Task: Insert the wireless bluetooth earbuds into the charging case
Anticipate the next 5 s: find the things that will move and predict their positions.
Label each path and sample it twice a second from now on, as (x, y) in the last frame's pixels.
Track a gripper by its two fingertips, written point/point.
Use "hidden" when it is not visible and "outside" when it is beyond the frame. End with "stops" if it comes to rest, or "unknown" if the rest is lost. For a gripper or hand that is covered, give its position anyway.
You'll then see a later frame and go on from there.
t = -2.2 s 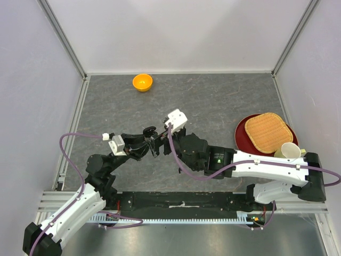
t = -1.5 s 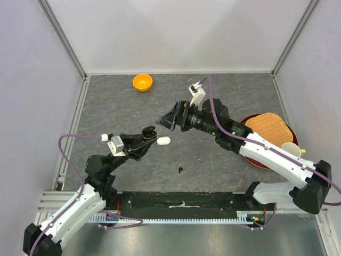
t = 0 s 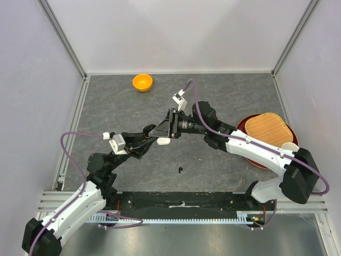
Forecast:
black charging case: (150, 131) (149, 131) (147, 131) (143, 132) (140, 134) (139, 134) (136, 133) stops
robot's left gripper: (155, 132)/(157, 136) (155, 132)/(157, 136) (152, 131)/(154, 135) (147, 132)/(150, 136) (144, 134)/(147, 138) (143, 134)/(146, 137) (141, 133)/(144, 137) (139, 133)/(143, 136) stops
robot's right gripper: (150, 134)/(153, 135) (149, 135)/(155, 135) (157, 129)/(165, 126) (189, 134)/(203, 141) (182, 146)/(198, 152) (178, 155)/(191, 161) (175, 163)/(186, 168) (178, 165)/(185, 169) stops

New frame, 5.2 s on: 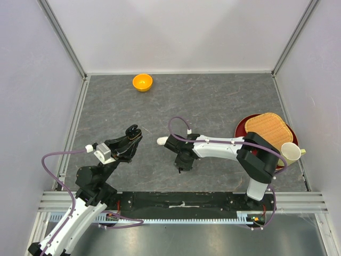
black charging case: (134, 132) (134, 132) (134, 132) (135, 132) (138, 132) (141, 132) (145, 132) (148, 133) stops
black earbud: (181, 170) (181, 170) (180, 170) (180, 163) (180, 146) (177, 127) (169, 120) (157, 127) (151, 130) (149, 131) (148, 132)
robot's left gripper: (138, 131)/(141, 135) (138, 131)/(141, 134) (138, 131)/(142, 135) (138, 131)/(142, 135) (141, 131)/(144, 134) (145, 131)/(148, 135) (150, 132)/(153, 136) (152, 134)/(154, 137) stops
robot's right gripper: (179, 167)/(184, 169) (179, 167)/(183, 169) (180, 168)/(183, 169) (181, 167)/(183, 168) (182, 143)/(184, 144) (179, 121)/(181, 122) (170, 117)/(172, 117) (157, 124)/(159, 123) (151, 126)/(153, 125) (150, 129)/(152, 128) (149, 129)/(151, 129)

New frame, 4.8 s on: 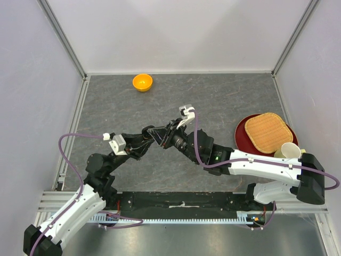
robot's right gripper: (150, 129)/(152, 128) (148, 130)/(150, 129) (148, 130)/(150, 129) (147, 130)/(149, 129) (147, 131)/(149, 130) (146, 131)/(150, 129) (140, 130)/(152, 126) (146, 123)/(158, 119) (151, 129)/(165, 126) stops

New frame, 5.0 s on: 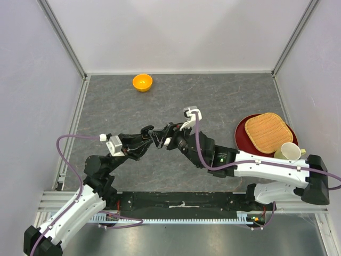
black charging case: (148, 132) (149, 133) (153, 137) (157, 138) (160, 139) (162, 137) (165, 135) (171, 139) (181, 147) (185, 151) (184, 151)
black earbud: (146, 136) (147, 137) (151, 140) (154, 141) hidden hidden hidden hidden hidden hidden hidden
robot's left gripper: (153, 133)/(155, 137) (153, 133)/(156, 137) (158, 138)/(160, 142) (161, 141)/(163, 145) (163, 139)/(165, 144) (164, 138)/(166, 143) (167, 135)/(169, 138) (172, 143)/(174, 143) (186, 150)/(189, 150) (186, 155)/(188, 155) (182, 153)/(191, 152)
robot's right gripper: (150, 130)/(164, 127) (157, 125)/(173, 122) (166, 111)/(181, 112) (157, 123)/(170, 122) (155, 128)/(168, 127) (158, 132)/(170, 131) (168, 127)/(182, 128) (189, 124)/(205, 129) (191, 127)/(206, 132) (195, 126)/(211, 132) (196, 126)/(212, 132)

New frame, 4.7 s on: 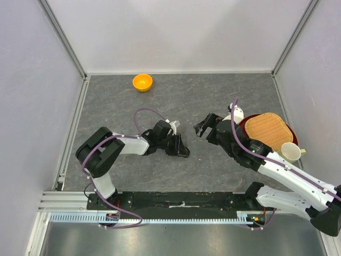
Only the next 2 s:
robot's left gripper: (185, 155)/(188, 154) (180, 152)/(191, 151) (172, 139)/(185, 141) (164, 134)/(177, 138) unknown
robot's right gripper: (196, 126)/(211, 132) (196, 126)/(212, 132) (200, 124)/(216, 131) (215, 124)/(230, 131) unknown

